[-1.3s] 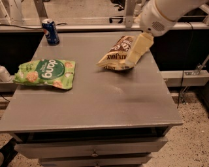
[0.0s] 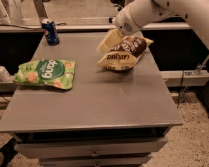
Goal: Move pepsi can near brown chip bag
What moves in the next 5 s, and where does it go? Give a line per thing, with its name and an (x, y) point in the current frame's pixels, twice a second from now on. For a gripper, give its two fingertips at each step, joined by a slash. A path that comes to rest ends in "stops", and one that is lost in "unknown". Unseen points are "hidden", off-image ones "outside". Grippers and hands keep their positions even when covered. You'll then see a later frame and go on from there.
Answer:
blue pepsi can: (51, 32) (51, 32) (51, 32) (51, 32) (51, 32) (51, 32) (51, 32) (51, 32) (52, 31) (54, 29) (55, 27)
robot gripper: (99, 52)/(113, 21) (85, 43)/(102, 19) (74, 37)/(91, 17) (64, 35)/(82, 17) (56, 35)/(72, 18) (48, 37)/(63, 20) (45, 39)/(57, 23) (44, 37)/(54, 24) (46, 34)/(52, 25) (49, 31)/(51, 25) (51, 29)/(53, 23)

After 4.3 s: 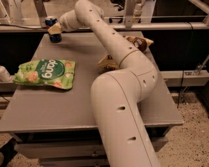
blue pepsi can: (53, 29) (54, 27) (56, 23) (60, 21) (71, 24) (86, 30) (107, 37) (111, 44) (116, 47) (121, 47) (116, 45)
brown chip bag: (125, 53) (125, 53) (125, 53) (125, 53) (125, 53) (125, 53) (125, 53) (127, 55) (130, 58) (136, 58) (136, 57)
robot gripper: (49, 32)/(51, 26) (50, 30)/(52, 24) (52, 25)/(55, 20) (56, 24)/(59, 19) (67, 27)/(70, 21) (82, 33)/(85, 27) (103, 41)/(105, 34) (108, 49)/(111, 41) (113, 53)/(117, 45) (119, 53)/(123, 45) (114, 51)/(118, 43)

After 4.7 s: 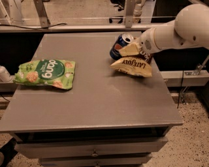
blue pepsi can: (122, 46) (113, 45) (108, 44) (106, 44) (109, 46) (111, 47) (113, 45) stops
robot gripper: (120, 53)/(123, 44) (112, 51)/(115, 42) (107, 50)/(110, 41) (106, 50)/(109, 42) (109, 52)/(111, 43) (113, 52)/(113, 43) (115, 50)/(114, 41) (116, 49)/(115, 40) (116, 50)/(114, 41) (116, 51)/(114, 39) (117, 54)/(114, 34)

